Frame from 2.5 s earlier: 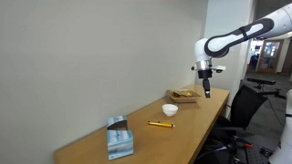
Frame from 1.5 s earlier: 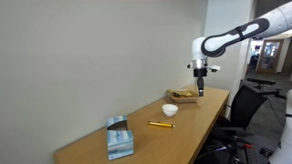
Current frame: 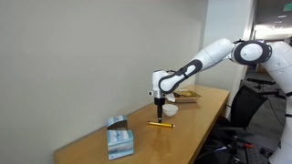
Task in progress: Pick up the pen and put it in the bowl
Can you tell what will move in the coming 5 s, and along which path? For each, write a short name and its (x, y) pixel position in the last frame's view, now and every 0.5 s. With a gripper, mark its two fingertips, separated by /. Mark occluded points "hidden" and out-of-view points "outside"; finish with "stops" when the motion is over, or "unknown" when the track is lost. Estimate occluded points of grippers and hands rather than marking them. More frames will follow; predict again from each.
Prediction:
yellow pen: (161, 124) (161, 124) (161, 124) (160, 123) (160, 111) (161, 103) (163, 102) (161, 102) (154, 108) (150, 112) (150, 113)
gripper: (160, 117)/(160, 122) (161, 121)/(161, 127) (161, 122)/(161, 125) (160, 123)/(160, 125) (159, 112)/(160, 113) (162, 104)/(162, 105) (164, 103)/(164, 104) (161, 103)/(162, 104) (162, 103)/(163, 105) (163, 102)/(165, 106) (162, 102)/(166, 108)

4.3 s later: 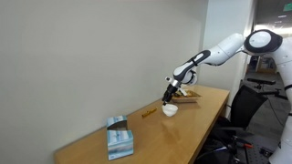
yellow pen: (150, 112) (150, 112) (150, 113) (151, 113) (151, 113) (151, 113) (151, 113) (152, 113) (151, 108) (152, 100) (155, 98)
gripper: (163, 101)/(164, 105) (162, 102)/(165, 108) (159, 100)/(165, 105) (152, 103)/(159, 108) (146, 108)/(153, 112) (145, 112)/(152, 115) (146, 115)/(150, 117) (147, 116)/(148, 116) (146, 111)/(147, 112) (146, 102)/(147, 102) (148, 98)/(149, 99)

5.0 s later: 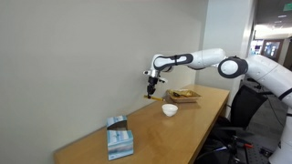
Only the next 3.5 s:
yellow pen: (155, 98) (156, 100) (163, 104) (164, 105) (165, 107) stops
gripper: (148, 98)/(149, 99) (150, 100)/(151, 100) (157, 103)/(157, 103) (159, 106)/(160, 106) (162, 106)/(162, 106) (162, 105)/(163, 107) (166, 101)/(168, 105) (178, 99)/(180, 101)

